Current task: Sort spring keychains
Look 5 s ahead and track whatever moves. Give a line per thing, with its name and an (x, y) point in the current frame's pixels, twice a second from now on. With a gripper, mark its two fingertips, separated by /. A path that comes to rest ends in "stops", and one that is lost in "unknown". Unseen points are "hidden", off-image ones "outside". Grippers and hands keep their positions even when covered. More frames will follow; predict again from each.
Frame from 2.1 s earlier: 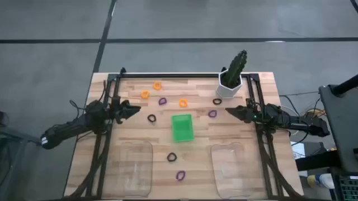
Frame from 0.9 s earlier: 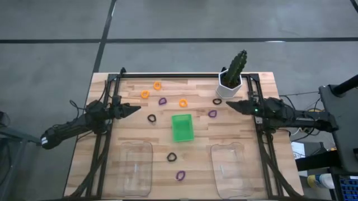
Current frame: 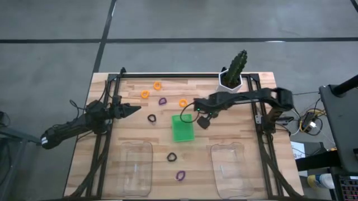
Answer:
purple spring keychain: hidden hidden (213, 113) (213, 116) hidden hidden hidden (228, 169) stops
robot's right gripper: (205, 121)/(212, 112) (205, 122)/(212, 113) (206, 121)/(210, 117) (208, 117)/(208, 117) (213, 128)/(213, 128) (227, 159)/(227, 159) (227, 170)/(231, 165) (211, 166)/(215, 161) (184, 162)/(187, 156) (181, 172)/(183, 166) (181, 176)/(184, 170)

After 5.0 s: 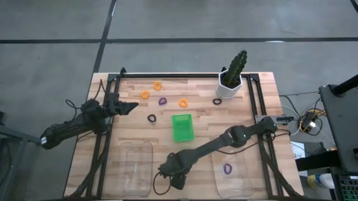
robot's left gripper: (140, 105)/(139, 104) (140, 105)/(139, 104) (140, 104)/(139, 104) (140, 105)/(139, 104) (141, 105)/(140, 104) (141, 106)/(140, 105) (141, 105)/(140, 104) (143, 100)/(144, 99) (156, 95)/(159, 96) (162, 102)/(165, 104) (161, 102)/(164, 104)
robot's right gripper: (181, 176)/(184, 170) (183, 171)/(183, 171) (189, 165)/(189, 165) (208, 170)/(208, 170) (238, 181)/(238, 181) (234, 176)/(234, 175) (230, 180)/(236, 173) (217, 166)/(223, 159) (213, 163)/(219, 157) stops

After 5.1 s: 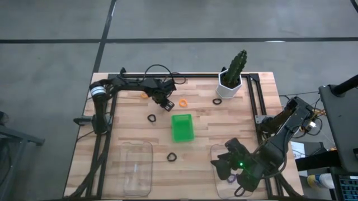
purple spring keychain: hidden hidden hidden (181, 115) (181, 120) (180, 125) (178, 125) (176, 125) (174, 124) (171, 124) (168, 123)
robot's left gripper: (162, 102)/(164, 104) (163, 103)/(163, 104) (167, 100)/(167, 100) (180, 112)/(180, 112) (179, 122)/(179, 122) (180, 127)/(180, 127) (175, 124)/(175, 124) (173, 124)/(173, 124) (173, 126)/(173, 126) (172, 126)/(172, 126) (163, 122)/(163, 122)
robot's right gripper: (211, 162)/(217, 157) (210, 162)/(216, 157) (210, 162)/(216, 157) (204, 139)/(209, 133) (192, 125)/(196, 117) (179, 117)/(184, 110) (178, 128)/(180, 120) (178, 125)/(179, 117) (174, 119)/(176, 113) (174, 116)/(174, 116) (176, 126)/(176, 125)

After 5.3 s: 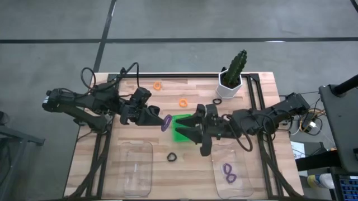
purple spring keychain: (166, 123) (166, 123) (167, 124) (167, 124) (165, 125) (164, 126) (165, 129) (164, 128) (161, 126) (176, 145) (218, 167)
robot's left gripper: (164, 122)/(164, 122) (168, 125)/(168, 125) (167, 125)/(167, 125) (166, 126)/(166, 126) (163, 124)/(163, 124) (160, 127)/(160, 127) (164, 130)/(164, 130) (164, 130)/(164, 130) (159, 129)/(155, 130) (153, 114)/(149, 116) (165, 118)/(163, 121)
robot's right gripper: (175, 127)/(175, 120) (172, 120)/(173, 111) (170, 121)/(171, 112) (169, 117)/(169, 116) (170, 123)/(170, 123) (167, 126)/(166, 117) (163, 126)/(162, 117) (162, 120)/(162, 118) (163, 120)/(163, 120) (176, 140)/(176, 140) (220, 162)/(220, 162)

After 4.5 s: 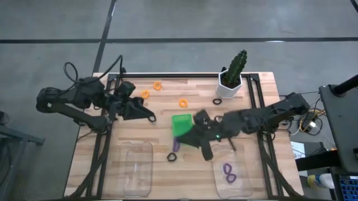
purple spring keychain: (176, 145) (218, 167) hidden hidden hidden hidden (229, 168) stops
robot's left gripper: (153, 114)/(149, 116) (165, 118)/(163, 121) (172, 122)/(171, 124) (173, 120)/(173, 122) (165, 113)/(168, 114) (154, 109)/(158, 111) (152, 116)/(156, 118) (153, 120)/(157, 122) (154, 120)/(154, 120) (166, 112)/(166, 112) (178, 122)/(178, 122)
robot's right gripper: (176, 140)/(176, 140) (220, 162)/(220, 162) (234, 164)/(234, 164) (230, 169)/(233, 166) (211, 169)/(216, 163) (201, 160)/(205, 154) (200, 159)/(204, 152) (200, 158)/(204, 151) stops

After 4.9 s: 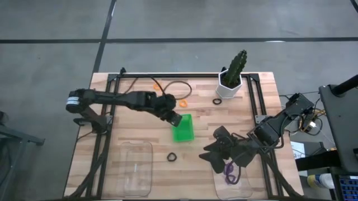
robot's left gripper: (176, 119)/(176, 119) (180, 131)/(181, 131) (183, 129)/(186, 132) (179, 122)/(181, 125) (164, 109)/(165, 112) (154, 102)/(154, 105) (154, 100)/(154, 103) (154, 100)/(155, 102) (154, 93)/(155, 95) (153, 91)/(154, 96) (146, 91)/(146, 97)
robot's right gripper: (199, 156)/(203, 149) (199, 154)/(203, 148) (198, 153)/(203, 146) (205, 124)/(212, 121) (208, 107)/(215, 103) (209, 108)/(215, 103) (210, 108)/(215, 103) (207, 113)/(212, 109) (203, 108)/(210, 106) (209, 114)/(216, 115) (215, 112)/(221, 116)

